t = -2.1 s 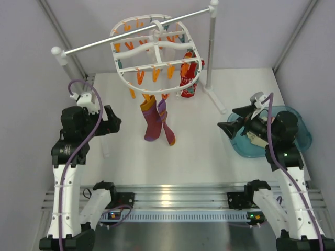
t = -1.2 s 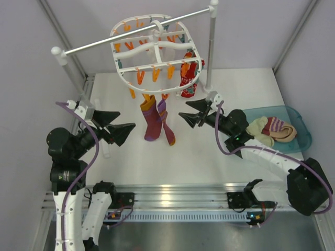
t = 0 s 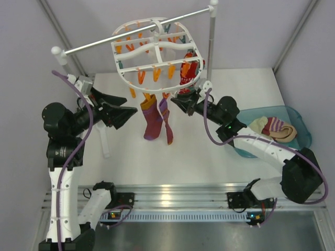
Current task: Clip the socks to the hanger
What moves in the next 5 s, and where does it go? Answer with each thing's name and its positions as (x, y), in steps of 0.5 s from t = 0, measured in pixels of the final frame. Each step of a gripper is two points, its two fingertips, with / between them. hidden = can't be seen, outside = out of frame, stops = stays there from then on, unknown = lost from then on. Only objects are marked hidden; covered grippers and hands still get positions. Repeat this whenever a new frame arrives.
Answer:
white clothes peg: (174, 96) (162, 100) (162, 101) (163, 101) (163, 102) stops
teal clothes peg: (191, 89) hidden hidden hidden hidden hidden (175, 97) stops
teal clothes peg: (198, 79) hidden hidden hidden hidden hidden (189, 90) stops
robot's left gripper: (126, 98)/(136, 107) (146, 100)/(154, 107) (148, 97)/(156, 101) (152, 98)/(161, 100) (156, 98)/(162, 99) (160, 96)/(160, 96) (161, 98)/(161, 98) stops
robot's right gripper: (172, 98)/(173, 95) (160, 105)/(162, 103) (158, 107)/(159, 104) (158, 107)/(160, 104) (159, 107)/(160, 105) (166, 117)/(174, 104) (223, 120)/(237, 107) (267, 130)/(278, 128) (252, 128)/(260, 124) (252, 131)/(259, 127) (252, 132)/(253, 132)

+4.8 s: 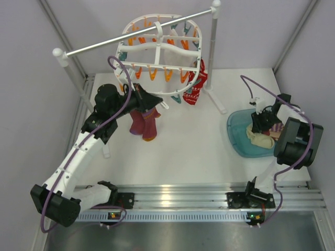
pale green sock: (254, 130) (255, 122) (249, 127) (258, 130) (259, 132) (257, 133) (257, 131) (258, 127) (252, 124) (210, 125) (190, 117)
robot's right gripper: (252, 132)/(255, 130) (257, 120)/(257, 119) (253, 121)/(253, 121) (268, 127)/(270, 128) (271, 131)/(278, 128) (261, 140)/(263, 129) (256, 137)/(257, 128) (258, 132)/(258, 131) (251, 122)/(252, 121) (199, 130)/(199, 130) (185, 117)/(186, 117)

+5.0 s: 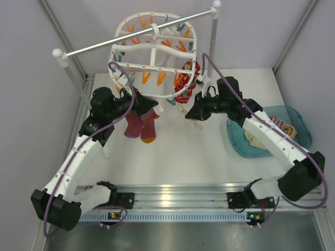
pale green sock: (190, 117) (182, 123) (175, 124) (172, 121) (169, 117) (168, 117) (168, 118) (167, 118) (163, 113) (171, 112) (171, 109)
white clothes peg: (158, 107) (159, 106) (160, 106) (162, 106) (163, 107) (162, 105) (161, 103) (160, 101) (158, 99) (168, 98) (170, 97)
teal clothes peg: (171, 101) (172, 102) (172, 101) (172, 100) (174, 100) (173, 100) (171, 99) (170, 98) (173, 97) (183, 94) (184, 92)
teal clothes peg: (185, 94) (184, 94) (185, 93) (186, 94) (187, 94) (185, 93) (183, 92) (182, 91) (183, 90) (191, 86) (191, 84)
robot's left gripper: (157, 102)/(157, 102) (157, 102)/(157, 102) (157, 101)/(157, 101) (160, 102)/(160, 102) (161, 102)/(161, 102) (159, 102)/(159, 102) (159, 102)/(161, 102) (157, 104)/(163, 105) (155, 106)/(160, 107) (156, 109)/(161, 111) (146, 103)/(151, 104)
robot's right gripper: (186, 116)/(186, 116) (177, 117)/(178, 117) (173, 122)/(174, 122) (169, 116)/(169, 117) (167, 113)/(168, 114) (166, 113)/(166, 113) (165, 113)/(166, 113) (163, 111)/(168, 113) (176, 115)/(183, 111) (178, 106)/(186, 100) (185, 106)/(195, 96)

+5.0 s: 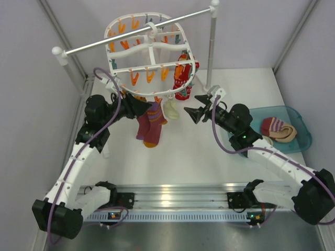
white oval clip hanger: (150, 54) (151, 54) (151, 54) (150, 54) (151, 55) (150, 58) (151, 59) (153, 58) (157, 57) (157, 57) (161, 54)
pale green sock: (171, 109) (166, 112) (163, 113) (165, 112) (164, 111) (154, 118) (145, 118) (146, 111) (148, 104) (142, 108) (145, 109)
white clothes peg: (170, 97) (164, 98) (162, 99) (163, 98) (162, 98) (153, 102) hidden hidden hidden hidden hidden
teal clothes peg: (184, 92) (179, 96) (177, 97) (175, 97) (175, 97) (169, 102) (163, 105) stops
teal clothes peg: (191, 84) (188, 88) (187, 90) (185, 90) (188, 88) (182, 94) (175, 99) hidden hidden hidden (171, 94)
robot's left gripper: (146, 103)/(151, 104) (143, 101)/(149, 101) (143, 101)/(149, 101) (143, 101)/(149, 101) (141, 102)/(147, 103) (147, 111)/(152, 113) (155, 106)/(161, 107) (154, 102)/(163, 102) (154, 99)/(163, 99) (158, 98)/(164, 98) (160, 97)/(161, 97)
robot's right gripper: (185, 106)/(195, 96) (185, 103)/(193, 92) (176, 103)/(181, 92) (173, 103)/(177, 96) (175, 99)/(175, 98) (171, 108)/(172, 106) (164, 111)/(165, 109) (164, 110)/(165, 109) (162, 110)/(164, 109) (162, 109)/(164, 108) (160, 111)/(164, 107)

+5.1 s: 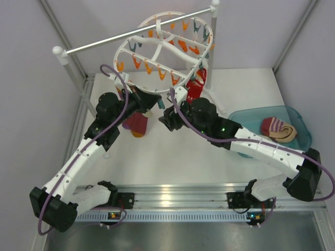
pale green sock: (259, 140) (259, 140) (259, 140) (257, 145) (258, 140) (237, 134) (196, 131) (176, 121) (170, 120) (168, 117) (166, 119)
robot's right gripper: (159, 117)/(166, 110) (202, 121)/(215, 106) (258, 142)/(266, 133) (253, 155)/(257, 145) (255, 140)/(255, 140) (237, 128)/(237, 128) (192, 127)/(192, 127) (173, 116)/(173, 115) (169, 115)/(169, 115) (167, 111)/(167, 111) (163, 113)/(164, 113)

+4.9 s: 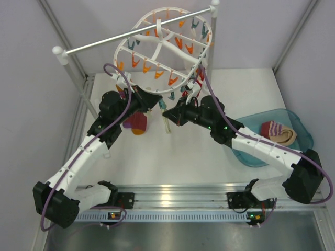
pale green sock: (147, 108) (146, 108) (146, 108) (144, 108) (140, 107) (138, 108) (140, 108) (142, 108) (140, 108) hidden hidden
pale green sock: (166, 120) (167, 117) (167, 116) (159, 113) (157, 112) (157, 113) (155, 113) (154, 112) (152, 112) hidden hidden
teal clothes peg: (162, 104) (163, 104) (163, 103) (159, 100) (153, 98) (155, 99) (153, 99) (153, 99) (151, 98) hidden hidden
teal clothes peg: (172, 96) (172, 96) (172, 95) (170, 95) (164, 95) (166, 96) (166, 96) (167, 98) (166, 98) stops
robot's left gripper: (160, 96)/(161, 96) (160, 96)/(161, 96) (159, 97)/(162, 96) (154, 97)/(160, 96) (148, 94)/(152, 94) (149, 96)/(153, 95) (148, 96)/(152, 95) (147, 98)/(152, 97) (146, 100)/(152, 102) (157, 100)/(164, 102) (161, 99)/(164, 100)
robot's right gripper: (163, 113)/(164, 113) (164, 110)/(165, 110) (164, 110)/(165, 109) (163, 109)/(166, 108) (177, 109)/(183, 103) (166, 109)/(173, 99) (163, 105)/(169, 95) (164, 101)/(167, 97) (164, 101)/(167, 97) (163, 103)/(166, 99) (163, 103)/(166, 99)

